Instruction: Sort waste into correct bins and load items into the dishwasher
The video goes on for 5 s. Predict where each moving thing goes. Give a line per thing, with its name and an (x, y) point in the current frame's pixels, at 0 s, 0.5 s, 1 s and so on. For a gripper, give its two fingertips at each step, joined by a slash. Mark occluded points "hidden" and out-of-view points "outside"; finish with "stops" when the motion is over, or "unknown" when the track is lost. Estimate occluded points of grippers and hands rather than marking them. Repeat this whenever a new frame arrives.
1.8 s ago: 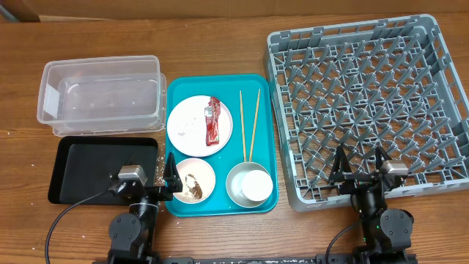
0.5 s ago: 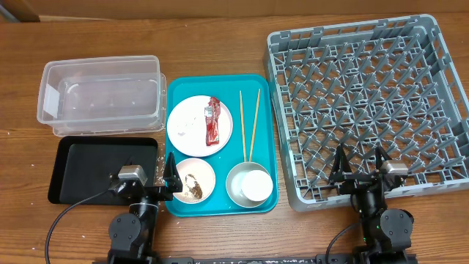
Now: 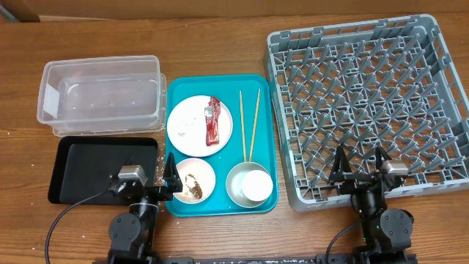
white cup: (256, 186) (256, 186) (256, 186) (256, 186) (256, 186) (256, 186) (256, 186) (256, 186) (256, 186) (256, 186) (245, 166)
robot's left gripper: (134, 157)/(170, 154) (134, 157)/(170, 154) (134, 157)/(170, 154) (134, 157)/(170, 154) (134, 157)/(170, 154) (134, 157)/(170, 154) (154, 154)/(187, 159) (145, 138)/(184, 141) (199, 138)/(231, 136) (232, 169)/(266, 177) (246, 178)/(246, 178)
robot's right gripper: (340, 146)/(377, 146) (340, 146)/(377, 147) (340, 146)/(377, 146) (340, 146)/(377, 146) (340, 146)/(377, 146) (337, 147)/(374, 146) (317, 159)/(349, 143) (328, 129)/(363, 118) (303, 117)/(334, 121) (301, 112)/(331, 115) (301, 112)/(330, 115)

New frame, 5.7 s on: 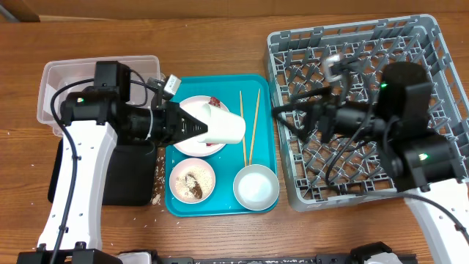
white cup: (222, 125) (229, 122) (239, 115) (266, 130) (306, 163) (315, 170) stops
small pink bowl: (192, 180) (192, 180) (192, 180) (192, 180) (192, 180) (192, 180) (192, 180) (192, 180) (191, 177) (193, 175) (170, 167)
brown food scrap: (194, 187) (194, 187) (194, 187) (194, 187) (194, 187) (194, 187) (194, 187) (194, 187) (193, 183) (194, 180) (161, 184)
white rice: (193, 183) (193, 183) (193, 183) (193, 183) (193, 183) (193, 183) (193, 183) (193, 183) (192, 179) (194, 177) (169, 178)
robot's left gripper: (207, 129)/(207, 129) (214, 127)/(214, 127) (213, 130)/(215, 122) (194, 136)/(210, 124) (191, 135)/(209, 124) (192, 139)/(213, 131) (214, 151)/(241, 156) (213, 170)/(232, 172) (213, 179)/(213, 179) (214, 175)/(214, 175) (151, 151)/(151, 150)
robot's right gripper: (270, 114)/(287, 99) (234, 135)/(247, 116) (227, 139)/(234, 122) (302, 134)/(325, 131) (312, 169)/(337, 172) (291, 143)/(331, 150) (297, 108)/(334, 116) (298, 111)/(336, 119) stops

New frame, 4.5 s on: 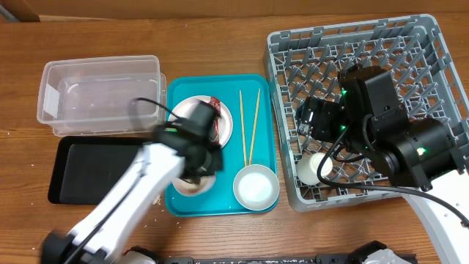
small pink bowl: (193, 175) (168, 166) (143, 158) (128, 153) (130, 152) (138, 146) (153, 145) (172, 161) (191, 176) (202, 186) (202, 186)
brown food scrap: (194, 180) (159, 184) (123, 188) (101, 191) (100, 192) (100, 192) (100, 192) (100, 192) (100, 192) hidden hidden
white rice: (194, 177) (167, 178) (141, 180) (124, 180) stops
robot's left gripper: (212, 171)/(213, 170) (149, 150)/(149, 150) (126, 146)/(125, 146) (117, 143)/(117, 143) (122, 146)/(122, 146) (133, 141)/(133, 141) (190, 146)/(190, 146) (217, 184)/(218, 184) (193, 135)/(221, 129) (180, 129)/(196, 125) (182, 108)/(182, 108)

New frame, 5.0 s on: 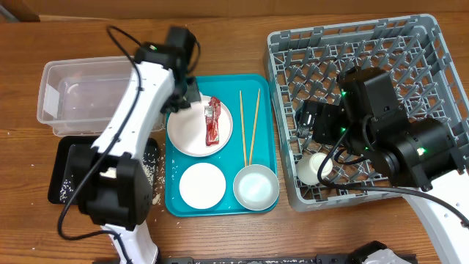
red wrapper: (213, 121) (213, 121) (213, 121) (206, 131) (136, 90) hidden hidden (123, 79) stops
robot's left gripper: (182, 108)/(182, 108) (120, 92)/(143, 81) (198, 103)/(222, 103) (208, 127)/(208, 127) (130, 75)/(131, 75) (128, 99)/(157, 87) (144, 116)/(176, 109) (109, 153)/(164, 148) (87, 109)/(147, 108) (87, 139)/(144, 145) (121, 152)/(167, 159)

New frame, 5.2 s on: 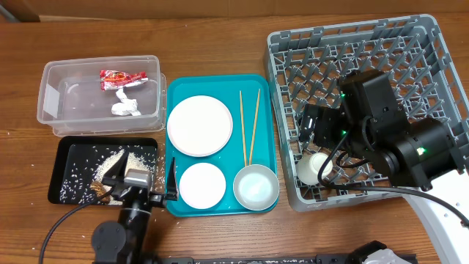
small pink bowl: (202, 186) (202, 186) (202, 186) (202, 186) (202, 186) (202, 182) (236, 124) (302, 82) (372, 73) (369, 78) (369, 80)
robot's right gripper: (299, 121)/(341, 128) (299, 121)/(341, 128) (294, 113)/(335, 122) (224, 150)/(262, 149) (210, 167)/(230, 165) (222, 178)/(223, 178) (249, 135)/(249, 135) (351, 69)/(351, 69) (381, 80)/(382, 80) (379, 87)/(379, 87) (379, 87)/(379, 87)

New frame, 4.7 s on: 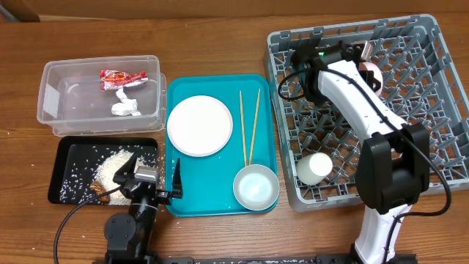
small pink bowl: (369, 79) (369, 80) (363, 83) (346, 97) (329, 111) stops
grey bowl: (256, 187) (256, 187) (256, 187) (256, 187) (256, 187) (256, 187) (256, 187) (251, 157) (244, 107) (302, 90) (377, 81)
robot's right gripper: (380, 87)/(380, 87) (377, 87)/(378, 87) (375, 89)/(375, 89) (329, 107)/(341, 106) (282, 122)/(297, 120) (238, 169)/(248, 157) (247, 175)/(255, 161) (261, 175)/(261, 175) (266, 108)/(266, 107) (409, 80)/(410, 80) (436, 99)/(436, 99)

